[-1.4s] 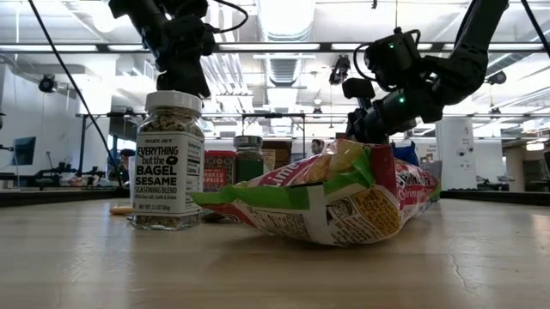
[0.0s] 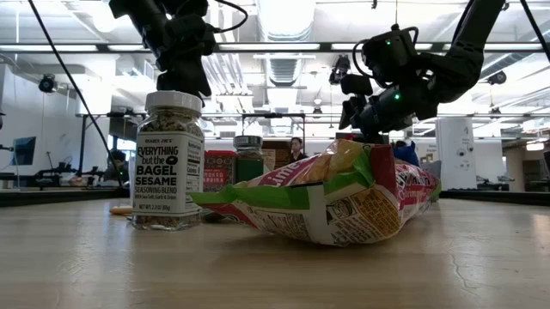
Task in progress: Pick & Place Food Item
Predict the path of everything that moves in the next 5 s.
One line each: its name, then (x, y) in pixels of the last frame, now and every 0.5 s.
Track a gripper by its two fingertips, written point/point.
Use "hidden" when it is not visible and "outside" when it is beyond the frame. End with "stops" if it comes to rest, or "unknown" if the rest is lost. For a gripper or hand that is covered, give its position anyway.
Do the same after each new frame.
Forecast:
robot's left gripper: (203, 107)/(209, 96) (203, 107)/(209, 96) (203, 107)/(208, 96) (201, 108)/(206, 97) (204, 107)/(210, 95) (202, 107)/(208, 95) (201, 108)/(207, 95) (199, 108)/(206, 96) (200, 108)/(206, 95) (200, 108)/(206, 95) (191, 101)/(191, 85)
robot's right gripper: (340, 131)/(345, 146) (337, 122)/(338, 147) (306, 80)/(306, 107) (348, 98)/(357, 105) (385, 147)/(385, 147) (383, 162)/(383, 162) (380, 176)/(380, 176) (379, 135)/(379, 135) (369, 121)/(376, 126) (351, 133)/(354, 141) (324, 119)/(329, 128)

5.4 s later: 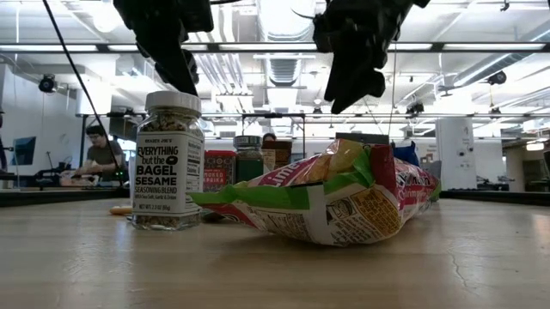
red smoked paprika tin: (218, 179) (218, 179) (218, 179) (217, 178) (211, 152) (213, 107) (231, 61) (248, 22) (261, 10) (270, 4) (271, 3)
robot's left gripper: (196, 100)/(190, 89) (200, 133)/(193, 128) (207, 159)/(198, 162) (205, 167)/(200, 170) (187, 160)/(180, 160) (209, 75)/(205, 61) (232, 31)/(229, 11) (234, 30)/(230, 9) (246, 14)/outside (253, 8)/outside (254, 8)/outside
robot's right gripper: (327, 101)/(333, 113) (336, 53)/(341, 68) (370, 26)/(375, 44) (367, 22)/(371, 41) (363, 29)/(368, 48) (336, 8)/(338, 31) (295, 7)/(297, 32) outside/(276, 41) outside/(274, 36) stops

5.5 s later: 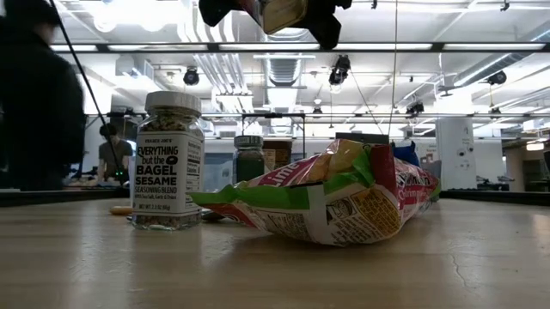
red smoked paprika tin: (272, 3) (274, 7) (276, 11) (272, 9) (267, 6) (262, 20) (258, 63) (257, 100) (259, 135) (261, 169) (262, 171)
robot's left gripper: (255, 6)/outside (245, 9)/outside (260, 23)/outside (272, 24)/outside (272, 15)/outside (249, 19)/outside (250, 65)/(253, 54) (267, 108)/(268, 104) (264, 143)/(264, 140) (266, 161)/(265, 159) (263, 174)/(261, 173)
robot's right gripper: outside/(272, 24) (281, 16)/(283, 40) (280, 9)/(282, 35) (280, 2)/(282, 30) (279, 1)/(280, 28) outside/(287, 40) outside/(342, 8) outside outside/(372, 11) outside/(377, 17) outside/(380, 14)

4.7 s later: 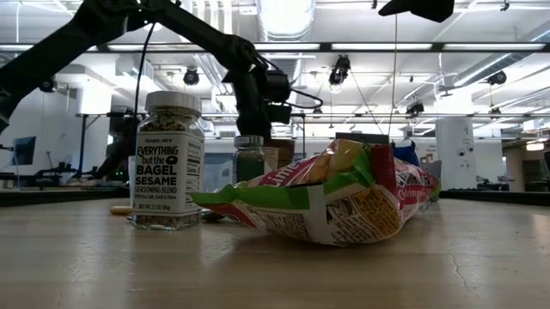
robot's left gripper: (266, 167)/(265, 165) (262, 174)/(261, 173) (262, 173)/(262, 172) (256, 138)/(257, 134) (257, 93)/(258, 80) (225, 102)/(224, 86) (154, 148)/(129, 141) (140, 189)/(110, 189) (139, 203)/(111, 206) (134, 223)/(114, 227) (128, 222)/(123, 222)
robot's right gripper: outside/(379, 15) outside/(379, 14) outside/(380, 16) outside/(381, 22) outside/(381, 22) outside/(382, 23) stops

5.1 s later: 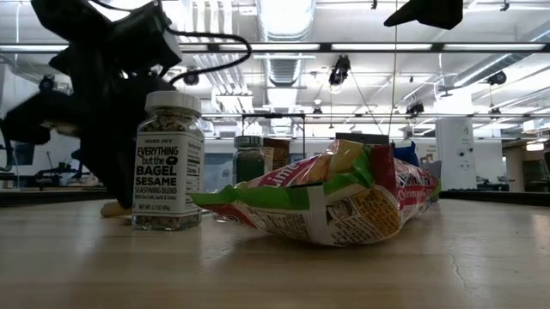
bagel seasoning jar with white lid: (169, 161) (169, 161) (169, 161) (169, 161) (169, 161) (131, 159) (120, 158) stops
metal spoon with wooden handle: (161, 206) (153, 214) (153, 214) (153, 214) (151, 214) (154, 215) (155, 213) (148, 207) (149, 208) stops
thin green utensil: (168, 217) (156, 219) (155, 219) (155, 219) (155, 219) (156, 219) (159, 218) (165, 215) stops
robot's left gripper: (125, 217)/(123, 217) (109, 207)/(109, 207) (125, 188)/(112, 186) (171, 192)/(147, 196) (161, 223)/(136, 228) (150, 232)/(146, 233) (158, 218)/(154, 219) (164, 178)/(164, 179) (172, 175)/(166, 177) (179, 190)/(156, 198) (175, 215)/(152, 222)

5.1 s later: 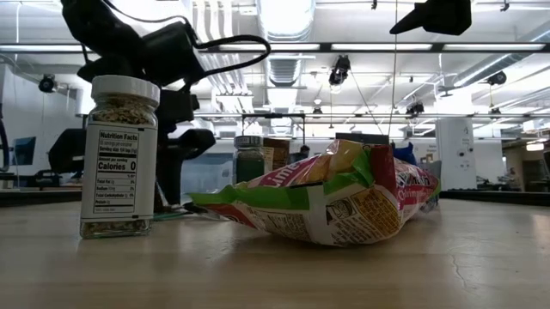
metal spoon with wooden handle: (153, 209) (155, 207) (151, 184) (165, 140) (202, 99) hidden hidden hidden hidden hidden hidden
robot's left gripper: (171, 220)/(156, 224) (164, 222)/(161, 223) (164, 195)/(161, 196) (176, 144)/(174, 144) (194, 106)/(194, 105) (196, 103)/(196, 103) (199, 95)/(199, 95) (212, 82)/(212, 77) (245, 101)/(244, 89) (246, 128)/(239, 119) (249, 127)/(242, 120)

